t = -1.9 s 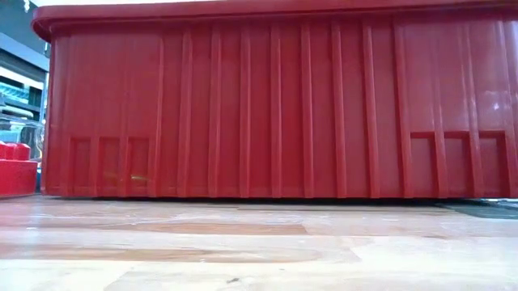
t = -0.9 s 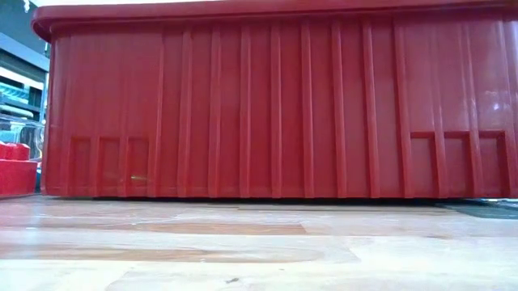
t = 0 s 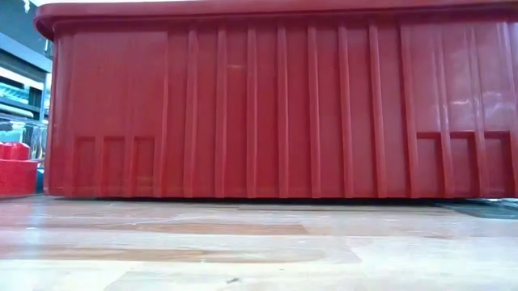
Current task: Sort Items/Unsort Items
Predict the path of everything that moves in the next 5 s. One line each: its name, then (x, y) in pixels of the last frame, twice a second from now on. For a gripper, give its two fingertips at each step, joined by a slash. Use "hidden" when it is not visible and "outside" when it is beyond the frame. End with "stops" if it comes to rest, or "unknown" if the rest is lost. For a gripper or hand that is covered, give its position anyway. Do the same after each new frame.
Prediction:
red plastic bin: (286, 99) (286, 99) (291, 101) (298, 105) (300, 108) (300, 108) (301, 107) (302, 103) (304, 102) stops
gray slotted divider: (489, 211) (489, 211) (489, 211) (490, 211) (490, 210) (490, 210) (491, 212) (492, 219) stops
right gripper: outside outside outside (285, 104)/(404, 51) (295, 93)/(366, 52) (252, 29)/(264, 13) (207, 41)/(223, 31) (160, 17)/(176, 7) (224, 42)/(238, 33) (287, 68)/(301, 59) (334, 113)/(363, 105)

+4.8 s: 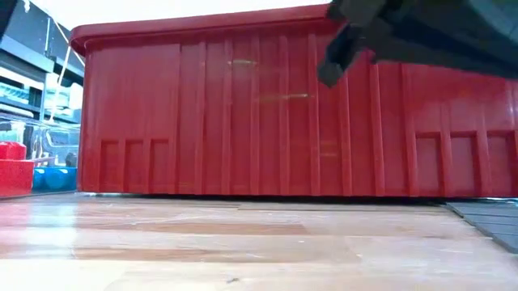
red plastic bin: (308, 102) (309, 103) (311, 105) (311, 108) (311, 110) (311, 110) (311, 110) (311, 110) (311, 111) (311, 113) (311, 115)
right gripper: (325, 84)/(338, 74) (346, 157)/(400, 152) (367, 230)/(461, 229) (369, 143)/(423, 140) (371, 55)/(385, 52) (309, 73)/(323, 65) (284, 87)/(303, 76) (292, 155)/(315, 157) (285, 194)/(311, 195) (273, 203)/(300, 199) (274, 213)/(308, 207)

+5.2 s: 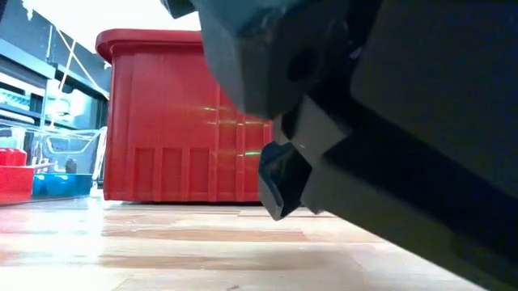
gray slotted divider: hidden hidden hidden (291, 40) (297, 23) (240, 13) (248, 15) (267, 16) (286, 17) (294, 18) (285, 19)
left gripper: outside outside outside outside outside outside outside outside outside (247, 25)/(235, 34) (263, 15)/(253, 26)

